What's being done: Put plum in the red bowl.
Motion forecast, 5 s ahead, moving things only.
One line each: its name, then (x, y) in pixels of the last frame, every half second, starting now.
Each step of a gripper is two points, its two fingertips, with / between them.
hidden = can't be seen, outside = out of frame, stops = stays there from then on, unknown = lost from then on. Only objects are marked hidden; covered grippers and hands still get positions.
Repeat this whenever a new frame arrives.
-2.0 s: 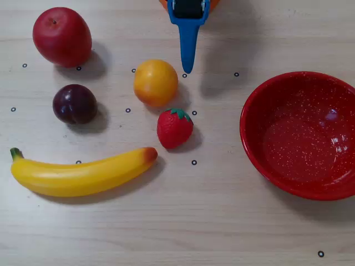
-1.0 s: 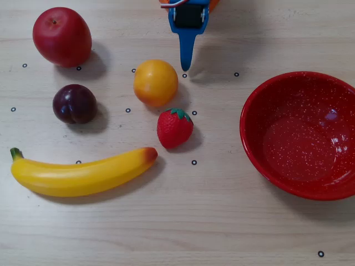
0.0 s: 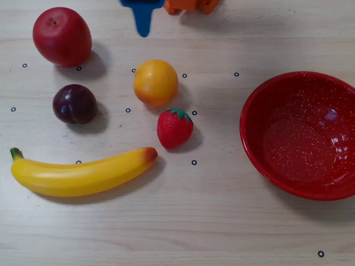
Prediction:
blue robot gripper: (144, 36)/(146, 33) (92, 80)/(93, 60) (65, 121)/(72, 83) (68, 140)/(72, 90) (68, 146)/(71, 90) (69, 152)/(71, 90) (69, 154)/(71, 90) (66, 155)/(69, 90) (68, 154)/(70, 89) (71, 152)/(71, 88) (76, 145)/(73, 86)

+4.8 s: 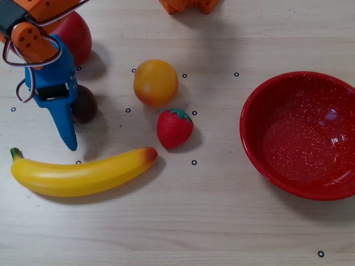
dark purple plum: (75, 104) (80, 99) (85, 95) (77, 72) (64, 45) (149, 64) (233, 82) (318, 100) (308, 129) (294, 152) (283, 155)
blue robot gripper: (74, 150)/(72, 88) (81, 137)/(75, 83) (87, 125)/(79, 79) (75, 104)/(74, 64) (58, 82)/(67, 47) (156, 94)/(143, 69) (253, 106)/(219, 91) (351, 117)/(295, 113) (346, 124)/(283, 114) (318, 115)/(283, 110) (240, 77)/(237, 75)

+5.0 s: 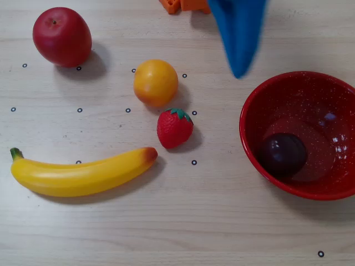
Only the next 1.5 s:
dark purple plum: (283, 155) (291, 162) (293, 163) (295, 163)
blue robot gripper: (240, 77)/(237, 75) (172, 60)/(173, 58) (175, 67)/(175, 64) (177, 74)/(177, 71)

